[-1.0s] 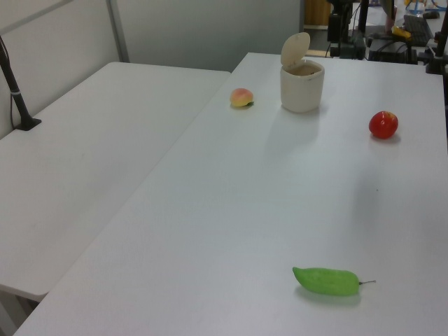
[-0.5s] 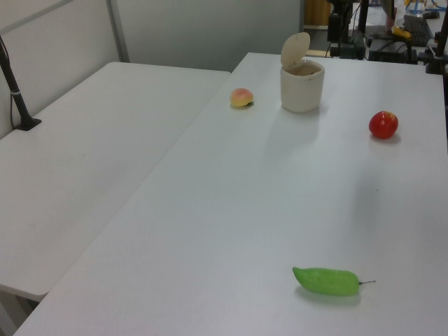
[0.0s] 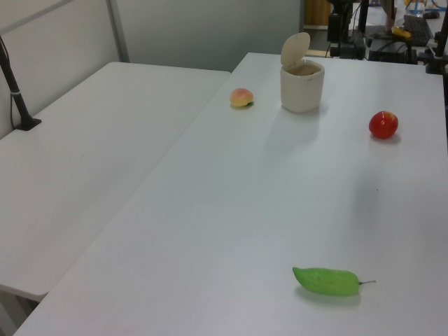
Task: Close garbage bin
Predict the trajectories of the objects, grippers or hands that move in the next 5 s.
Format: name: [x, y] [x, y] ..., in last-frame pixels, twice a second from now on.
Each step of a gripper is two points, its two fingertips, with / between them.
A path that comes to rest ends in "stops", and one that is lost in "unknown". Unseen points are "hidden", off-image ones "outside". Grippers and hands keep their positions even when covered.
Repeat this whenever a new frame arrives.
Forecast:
gripper: [343, 40]/[335, 55] [340, 49]/[337, 55] [339, 52]/[339, 52] [337, 46]/[337, 46] [325, 34]/[325, 35] [313, 20]/[313, 20] [302, 14]/[302, 14] [294, 30]/[294, 30] [294, 35]/[294, 35] [303, 51]/[303, 51] [308, 63]/[308, 63]

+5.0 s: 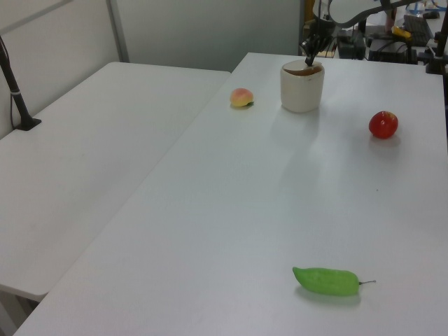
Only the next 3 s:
gripper: [308, 64]/[308, 64] [309, 70]/[309, 70] [309, 71]/[309, 72] [309, 71]/[309, 71] [304, 68]/[303, 68] [307, 63]/[307, 63] [327, 63]/[327, 63]

